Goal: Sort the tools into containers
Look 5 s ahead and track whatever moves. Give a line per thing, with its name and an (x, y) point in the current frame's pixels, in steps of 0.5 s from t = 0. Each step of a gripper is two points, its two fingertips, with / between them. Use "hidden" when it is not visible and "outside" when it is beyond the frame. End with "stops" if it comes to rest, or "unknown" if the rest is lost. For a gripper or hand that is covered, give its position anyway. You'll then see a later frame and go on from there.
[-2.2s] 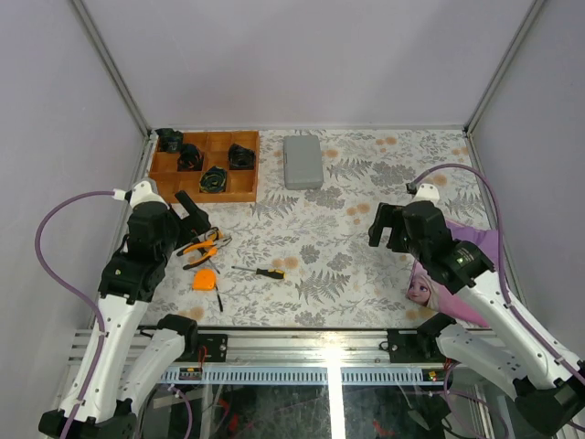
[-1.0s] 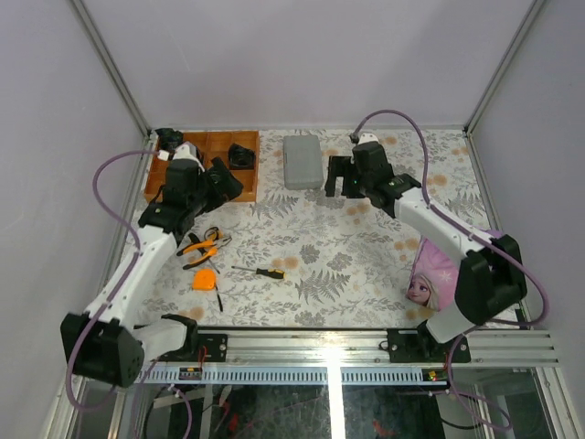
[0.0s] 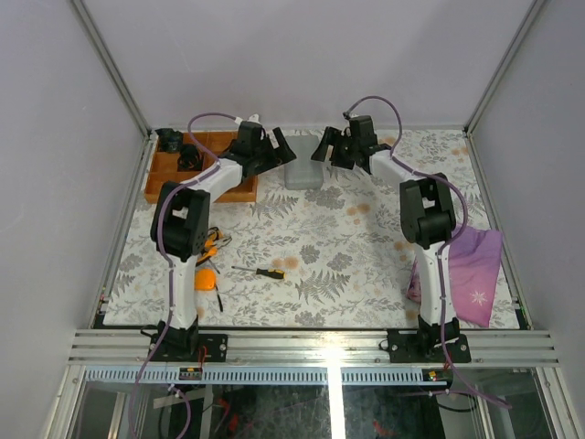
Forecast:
grey plastic tool case: (303, 162) (303, 162) (306, 166) (310, 177) (319, 216) (323, 228) (323, 228) (322, 228) stops
robot's left gripper: (268, 163)/(289, 153) (278, 171)/(294, 163) (282, 173)/(296, 166) (290, 186)/(303, 181) (296, 233)/(311, 230) (284, 234)/(306, 230) (259, 213)/(285, 205) (253, 219)/(279, 210) (259, 227)/(284, 219) (267, 228)/(290, 221) (279, 227)/(295, 222)
robot's right gripper: (312, 158)/(331, 163) (309, 164)/(324, 168) (310, 166)/(322, 170) (319, 182)/(329, 185) (330, 230)/(342, 233) (339, 237)/(357, 239) (337, 220)/(357, 225) (328, 223)/(347, 227) (319, 218)/(336, 220) (326, 219)/(344, 221) (326, 222)/(341, 225)

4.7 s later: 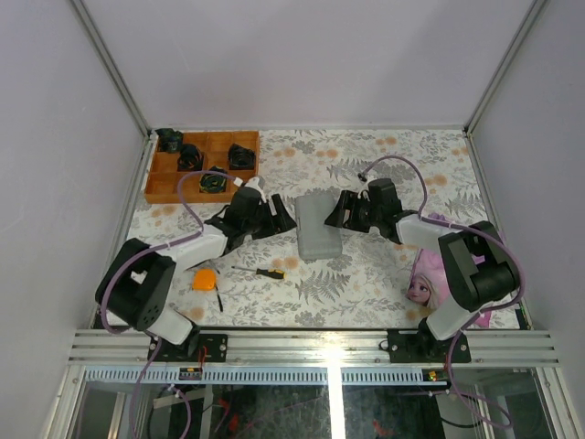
robot's left gripper: (275, 228)/(294, 222) (282, 224)/(296, 219) (285, 221)/(294, 217) (287, 222)/(296, 218) (289, 220)/(297, 217) (291, 218)/(298, 216) (290, 216)/(296, 216) (288, 215)/(291, 215) (272, 225)/(275, 225) (272, 213)/(283, 211) (286, 217)/(295, 214)

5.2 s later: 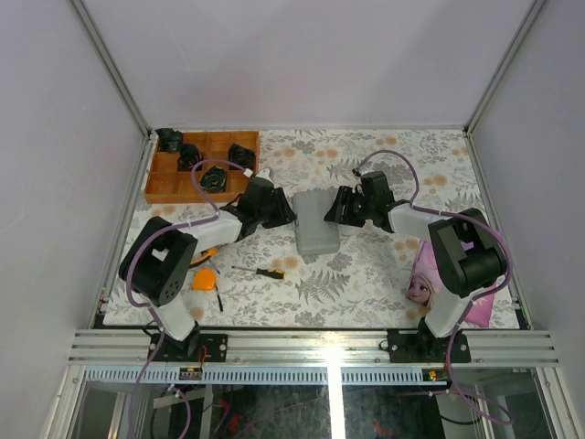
grey plastic tool case: (316, 222) (316, 222) (316, 222) (316, 222) (316, 226) (312, 229) (316, 231) (323, 235) (324, 239) stops
robot's left gripper: (284, 217)/(293, 214) (285, 220)/(292, 218) (288, 219)/(291, 218) (291, 220)/(292, 219) (290, 214)/(291, 213) (299, 216)/(300, 216) (300, 207)/(301, 207) (295, 208)/(295, 208) (283, 222)/(286, 221) (268, 229)/(279, 225) (242, 228)/(257, 220)
robot's right gripper: (327, 218)/(339, 221) (327, 218)/(339, 221) (326, 218)/(339, 220) (326, 218)/(339, 221) (332, 208)/(353, 209) (344, 216)/(367, 218) (351, 211)/(374, 212) (350, 216)/(368, 216) (344, 234)/(358, 235) (347, 237)/(361, 239) (348, 225)/(363, 226)

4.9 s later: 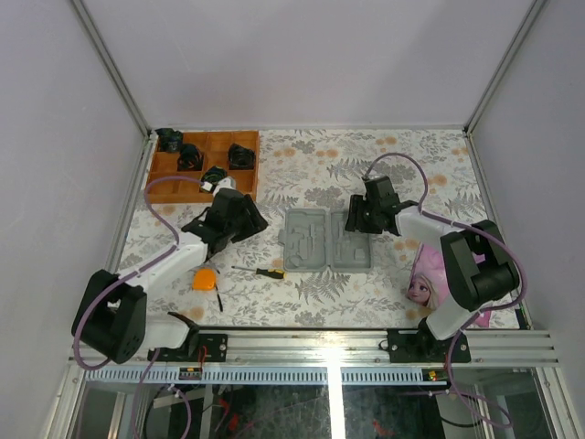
grey plastic tool case: (328, 241) (328, 241) (328, 241) (328, 241) (328, 241) (333, 240) (340, 239) stops
robot's left gripper: (250, 228)/(264, 222) (227, 231)/(244, 221) (218, 239)/(235, 227) (214, 242)/(231, 230) (209, 241)/(227, 229) (207, 242)/(224, 229) (204, 244)/(221, 230) (202, 244)/(219, 231) (201, 244)/(218, 230) (200, 243)/(218, 230) (203, 238)/(219, 225)
robot's right gripper: (347, 227)/(362, 229) (351, 213)/(367, 213) (339, 224)/(356, 221) (330, 237)/(346, 235) (323, 233)/(337, 232) (332, 233)/(341, 232) (338, 231)/(346, 229) (337, 231)/(350, 229) (338, 231)/(345, 230) (335, 229)/(347, 225) (334, 221)/(349, 216)

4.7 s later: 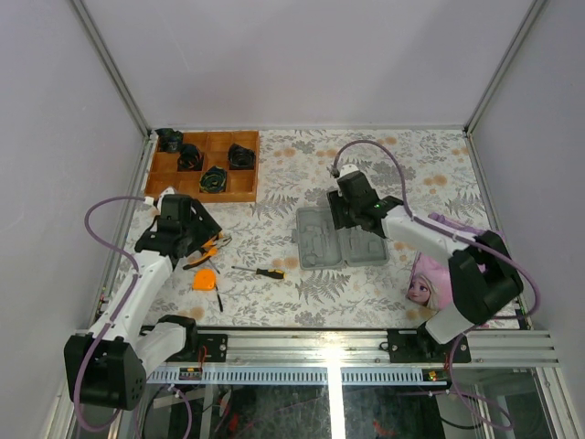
black and yellow screwdriver: (260, 272) (260, 272) (260, 272) (260, 272) (260, 272) (260, 272) (264, 270) (279, 256) (303, 230) (331, 209) (314, 237)
robot's left gripper: (200, 240)/(217, 227) (204, 237)/(220, 224) (197, 230)/(215, 218) (185, 223)/(204, 212) (184, 223)/(204, 212) (185, 223)/(205, 212) (185, 223)/(205, 212) (187, 224)/(207, 212) (199, 223)/(219, 213) (218, 223)/(237, 214) (227, 215)/(247, 211)
robot's right gripper: (336, 220)/(349, 215) (329, 230)/(342, 224) (287, 253)/(300, 242) (261, 265)/(271, 252) (267, 276)/(276, 263) (271, 284)/(279, 270) (275, 279)/(279, 272) (286, 271)/(291, 264) (317, 248)/(325, 245) (334, 231)/(342, 227) (323, 255)/(326, 245)

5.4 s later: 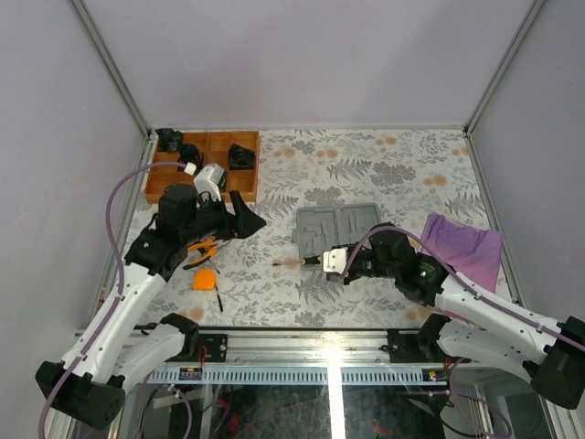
black and yellow screwdriver: (302, 262) (304, 265) (308, 265) (309, 264) (309, 264) (298, 249) (294, 239) (296, 235) (298, 236) (320, 238) (357, 248)
robot's left gripper: (245, 221)/(265, 221) (278, 243)/(296, 252) (294, 262)/(308, 275) (302, 272)/(306, 277) (303, 272)/(303, 272) (290, 264)/(291, 264) (289, 254)/(289, 254) (293, 248)/(293, 248) (295, 250)/(295, 250) (284, 244)/(301, 249) (279, 241)/(299, 240)
robot's right gripper: (323, 263)/(323, 253) (326, 259)/(324, 249) (329, 259)/(326, 250) (330, 258)/(327, 249) (332, 260)/(328, 245) (328, 265)/(334, 238) (317, 233)/(332, 226) (308, 216)/(319, 225) (301, 217)/(305, 221) (323, 218)/(328, 222) (356, 229)/(364, 230)

